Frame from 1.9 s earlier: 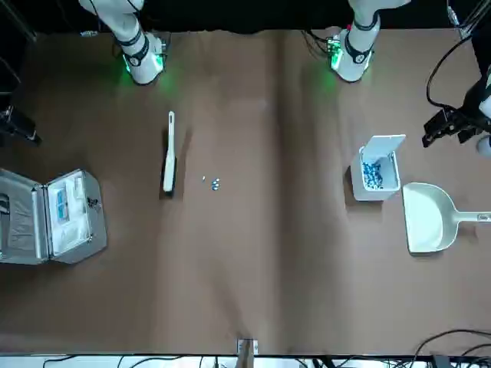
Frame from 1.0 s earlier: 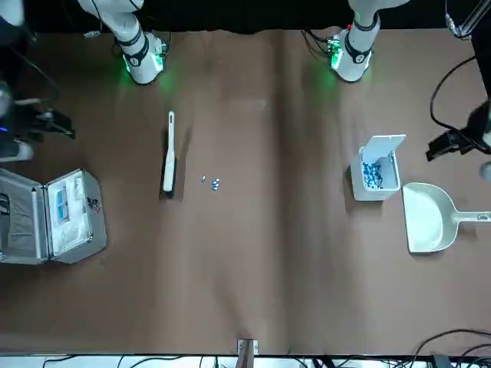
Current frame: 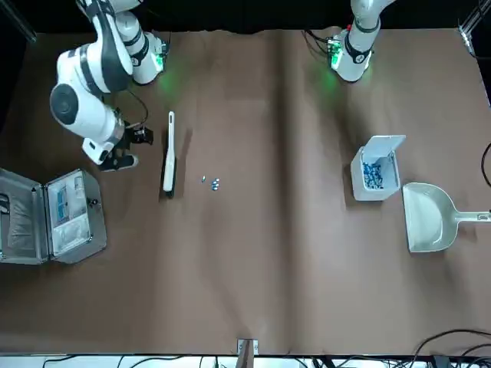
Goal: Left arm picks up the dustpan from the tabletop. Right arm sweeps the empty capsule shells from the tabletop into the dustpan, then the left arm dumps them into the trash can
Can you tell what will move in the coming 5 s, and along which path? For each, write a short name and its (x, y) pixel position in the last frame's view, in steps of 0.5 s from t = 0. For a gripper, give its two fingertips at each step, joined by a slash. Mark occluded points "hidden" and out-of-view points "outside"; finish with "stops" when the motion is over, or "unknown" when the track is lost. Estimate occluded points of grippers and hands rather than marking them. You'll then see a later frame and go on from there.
pale green dustpan: (434, 218) (434, 218) (434, 218) (434, 218) (434, 218) (434, 218) (434, 217) (436, 211) (453, 213) (465, 206) (449, 201)
left gripper: (150, 144)/(152, 134) (160, 135)/(168, 129) (165, 135)/(177, 130) (168, 139)/(185, 137) (166, 136)/(183, 134) (169, 136)/(180, 135) (169, 136)/(176, 136) stops
right gripper: outside (489, 195)/(487, 226) (480, 203)/(480, 234) (479, 202)/(481, 231) (476, 203)/(477, 232) (473, 207)/(475, 229) (474, 212)/(474, 225) (475, 212)/(474, 224) outside outside outside

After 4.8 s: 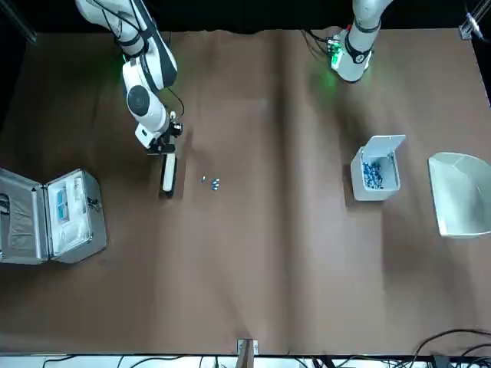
white hand brush: (170, 156) (171, 156) (172, 156) (170, 159) (168, 162) (166, 166) (170, 166) (180, 163) (190, 161) (196, 159) (202, 158)
pale green dustpan: (470, 195) (419, 210) (368, 223) (324, 221) (282, 217) (261, 192) (250, 180) (248, 178) (245, 176) stops
left gripper: (169, 136)/(176, 136) (169, 136)/(176, 136) (169, 136)/(175, 136) (167, 139)/(174, 139) (166, 142)/(173, 142) (165, 146)/(172, 146) (169, 146)/(176, 147) (179, 144)/(186, 144) (189, 141)/(196, 142) (195, 140)/(202, 141) (201, 139)/(208, 139)
right gripper: outside outside (415, 202)/(419, 217) (366, 201)/(370, 214) (320, 197)/(324, 209) (294, 178)/(296, 188) (280, 170)/(280, 179) (276, 170)/(277, 180) (273, 170)/(273, 180) stops

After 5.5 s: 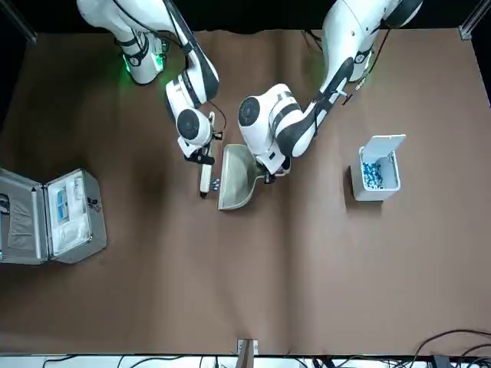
white hand brush: (207, 156) (213, 156) (218, 155) (222, 153) (225, 151) (229, 150) (232, 149) (235, 148) (235, 147) (223, 151) (204, 158)
pale green dustpan: (242, 176) (242, 176) (242, 177) (242, 178) (242, 178) (242, 178) (243, 179) (243, 182) (241, 191) (239, 199) (239, 204)
blue and white capsule shells: (215, 183) (218, 183) (222, 182) (225, 180) (228, 179) (231, 179) (234, 181) (238, 183) (237, 193) (236, 201) (236, 205)
left gripper: (207, 137)/(214, 138) (213, 136)/(220, 137) (218, 136)/(225, 136) (221, 134)/(228, 135) (225, 133)/(232, 134) (228, 132)/(235, 133) (231, 131)/(238, 132) (234, 129)/(241, 130) (234, 127)/(241, 128) (222, 131)/(229, 132) (202, 140)/(211, 140)
right gripper: (269, 171)/(269, 181) (269, 171)/(269, 181) (269, 171)/(269, 181) (269, 172)/(269, 182) (270, 172)/(270, 182) (270, 172)/(270, 182) (271, 174)/(271, 183) (271, 175)/(271, 185) (272, 183)/(272, 193) (275, 191)/(275, 202) (278, 197)/(278, 208)

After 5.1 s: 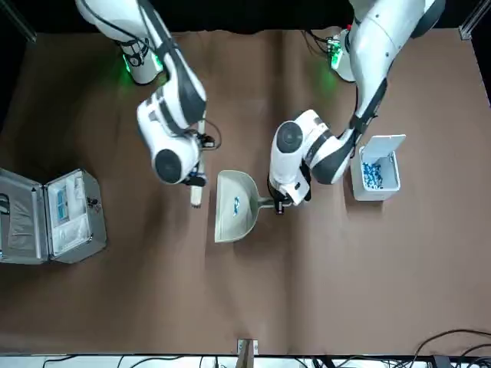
white hand brush: (199, 159) (163, 169) (149, 162) (151, 147) (152, 145) (153, 148) (156, 155) (159, 157) (162, 160) stops
pale green dustpan: (239, 205) (252, 212) (279, 210) (316, 192) (347, 179) (371, 173) (386, 173) (399, 173) (413, 173) (420, 178) (422, 187)
blue and white capsule shells: (236, 206) (250, 213) (284, 210) (322, 193) (352, 183) (377, 178) (394, 178) (407, 178) (421, 179) (425, 182) (424, 189)
left gripper: (197, 142)/(206, 143) (160, 149)/(168, 149) (145, 143)/(153, 143) (147, 130)/(154, 130) (147, 127)/(155, 127) (149, 129)/(157, 129) (152, 135)/(160, 135) (156, 137)/(164, 137) (159, 140)/(168, 140) stops
right gripper: (279, 199)/(279, 210) (298, 208)/(297, 221) (328, 211)/(325, 224) (367, 201)/(362, 215) (396, 194)/(391, 208) (422, 191)/(416, 205) (441, 191)/(436, 205) (458, 189)/(452, 203) (475, 187)/(469, 201) (481, 189)/(475, 204) (480, 195)/(475, 209)

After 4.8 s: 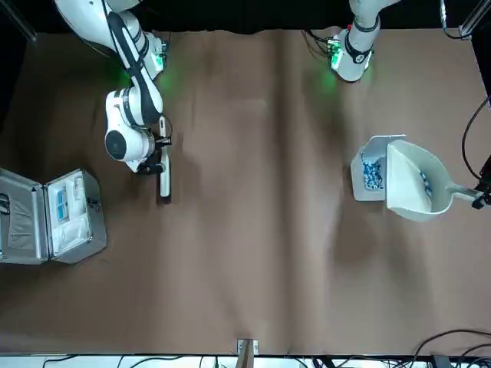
pale green dustpan: (423, 182) (420, 196) (421, 195) (422, 193) (424, 190) (420, 187) (412, 180) (405, 176) (404, 179) (408, 183) (417, 186)
blue and white capsule shells: (426, 185) (422, 195) (420, 191) (419, 186) (416, 179) (403, 176) (382, 175) (374, 176) stops
left gripper: (160, 140)/(169, 140) (157, 141)/(174, 141) (139, 149)/(151, 145) (120, 157)/(126, 150) (97, 161)/(98, 152) (74, 153)/(76, 146) (57, 150)/(60, 143) (47, 142)/(50, 136) (42, 139)/(45, 133) stops
right gripper: (482, 192)/(476, 206) (478, 200)/(473, 214) (479, 196)/(474, 210) (480, 190)/(476, 205) (482, 185)/(478, 199) (478, 177)/(477, 191) (467, 166)/(467, 180) (459, 160)/(459, 173) (457, 166)/(458, 179) (461, 176)/(460, 191) (476, 188)/(473, 203)

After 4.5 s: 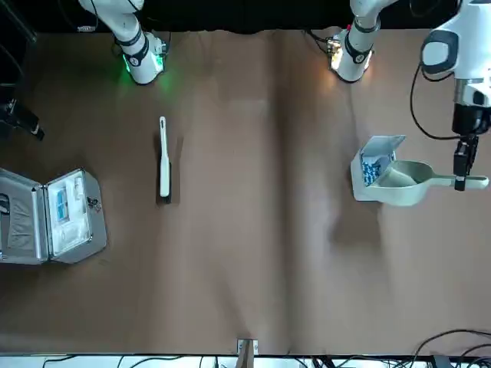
pale green dustpan: (407, 183) (417, 186) (428, 187) (440, 200) (446, 223) (443, 233) (438, 235) (438, 230) (439, 225) (438, 220) (436, 215)
right gripper: (460, 176)/(460, 190) (475, 188)/(472, 202) (486, 196)/(482, 211) outside outside outside (489, 234)/(487, 248) (487, 228)/(485, 242) (484, 222)/(483, 235) (480, 216)/(480, 228) (476, 209)/(477, 222)

